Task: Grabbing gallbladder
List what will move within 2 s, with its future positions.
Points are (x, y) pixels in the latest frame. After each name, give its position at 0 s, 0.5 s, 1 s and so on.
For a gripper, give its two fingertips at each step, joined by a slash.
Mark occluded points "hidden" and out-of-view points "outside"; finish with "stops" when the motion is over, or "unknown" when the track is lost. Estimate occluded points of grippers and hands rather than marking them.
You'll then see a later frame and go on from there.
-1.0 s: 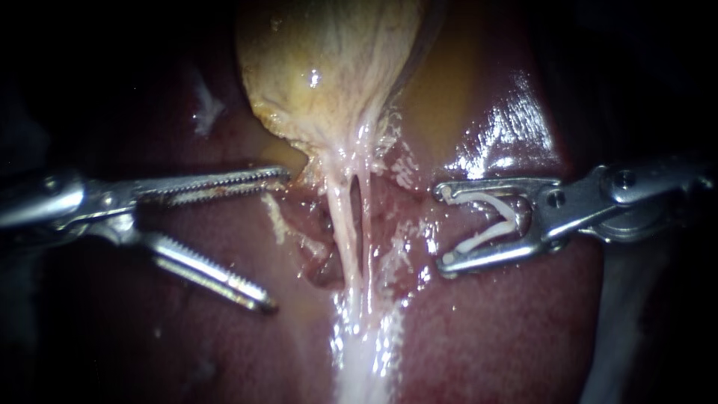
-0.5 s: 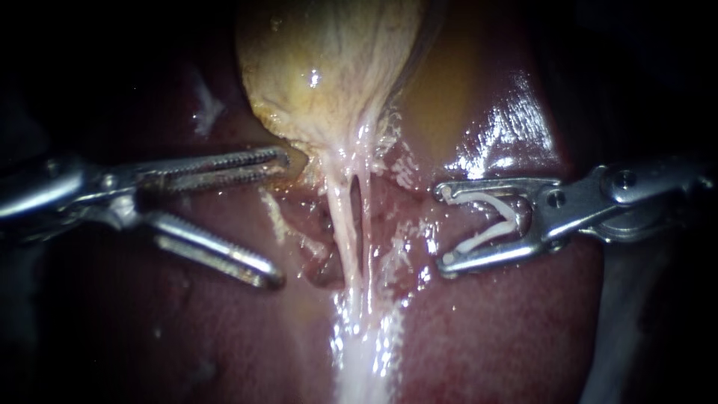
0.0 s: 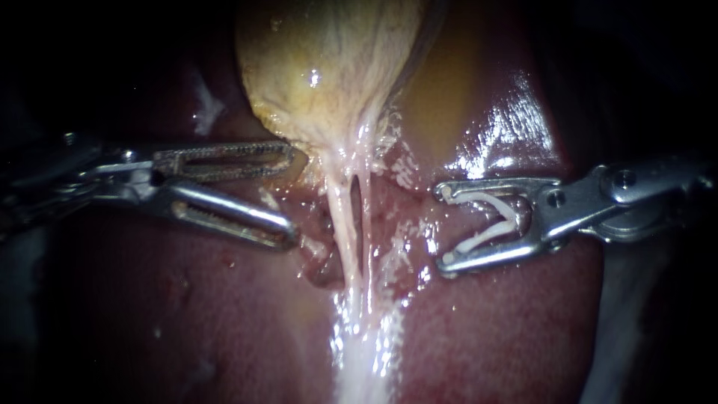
left gripper: (294, 155)/(295, 238) (311, 155)/(331, 209) (320, 166)/(330, 190) (310, 160)/(315, 170) (286, 143)/(289, 151)

